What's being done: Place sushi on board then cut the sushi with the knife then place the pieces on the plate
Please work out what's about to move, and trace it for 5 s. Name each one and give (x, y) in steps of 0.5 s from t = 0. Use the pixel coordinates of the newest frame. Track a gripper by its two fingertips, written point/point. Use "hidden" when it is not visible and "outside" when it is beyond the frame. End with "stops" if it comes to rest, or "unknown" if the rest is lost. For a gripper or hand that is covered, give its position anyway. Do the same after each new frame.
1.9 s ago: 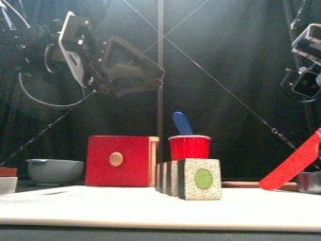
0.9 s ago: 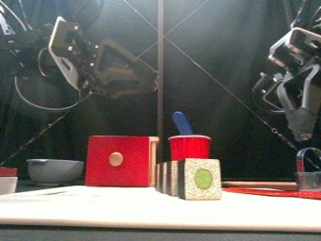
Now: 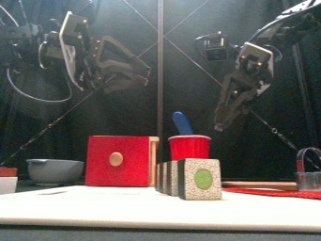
sushi piece with dark green wrap: (171, 178) (171, 178) (171, 178) (171, 178) (171, 178) (172, 178) (188, 166) (217, 147) (237, 154) (243, 171) (236, 179)
left gripper: (150, 70)/(147, 83) (148, 74)/(144, 88) (122, 94)/(119, 105) (115, 100)/(112, 110) (115, 101)/(112, 111) (114, 103)/(111, 113) stops
right gripper: (218, 127)/(220, 130) (202, 128)/(203, 130) (173, 162)/(171, 163) (166, 172)/(164, 172) (165, 173)/(164, 173) (167, 177)/(166, 176) (185, 166)/(184, 166) (213, 144)/(212, 145) (235, 152)/(233, 152) (241, 170)/(240, 170) (237, 174)/(235, 174)

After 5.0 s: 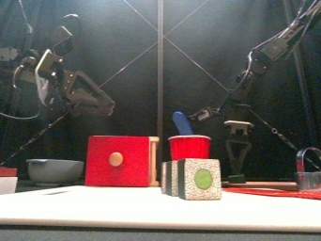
sushi piece with red centre: (177, 178) (177, 178) (177, 178) (177, 178) (177, 178) (177, 178) (181, 176) (196, 163) (227, 146) (268, 143) (269, 157)
sushi piece with red centre: (185, 178) (185, 178) (185, 178) (185, 178) (185, 178) (184, 178) (188, 176) (203, 165) (232, 154) (270, 156) (268, 165)
left gripper: (115, 104)/(111, 114) (118, 100)/(114, 110) (120, 98)/(116, 109) (118, 100)/(114, 111) (117, 101)/(113, 112) (117, 102)/(112, 113) (116, 104)/(111, 115) (115, 106)/(111, 116) (115, 107)/(111, 117) (116, 109)/(111, 119) (116, 110)/(111, 120)
right gripper: (237, 175)/(235, 174) (224, 145)/(222, 149) (196, 142)/(195, 146) (174, 163)/(173, 163) (171, 170)/(170, 169) (165, 167)/(166, 168) (169, 170)/(170, 170) (185, 158)/(185, 157) (218, 140)/(220, 140) (261, 138)/(265, 138) (262, 151)/(272, 153)

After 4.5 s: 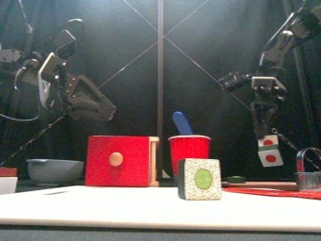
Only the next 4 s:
sushi piece with red centre: (268, 143) (269, 157) (269, 170) (269, 176) stops
sushi piece with red centre: (270, 156) (268, 165) (266, 174) (265, 177) stops
sushi piece with green centre: (200, 179) (200, 179) (200, 179) (200, 179) (200, 179) (200, 179) (200, 179) (232, 148) (279, 159)
right gripper: (261, 138)/(265, 138) (262, 151)/(272, 153) (263, 164)/(278, 167) (256, 155)/(272, 160) (255, 131)/(255, 144) (244, 140)/(225, 152) (210, 178)/(191, 175) (235, 148)/(222, 147) (281, 157)/(273, 156)

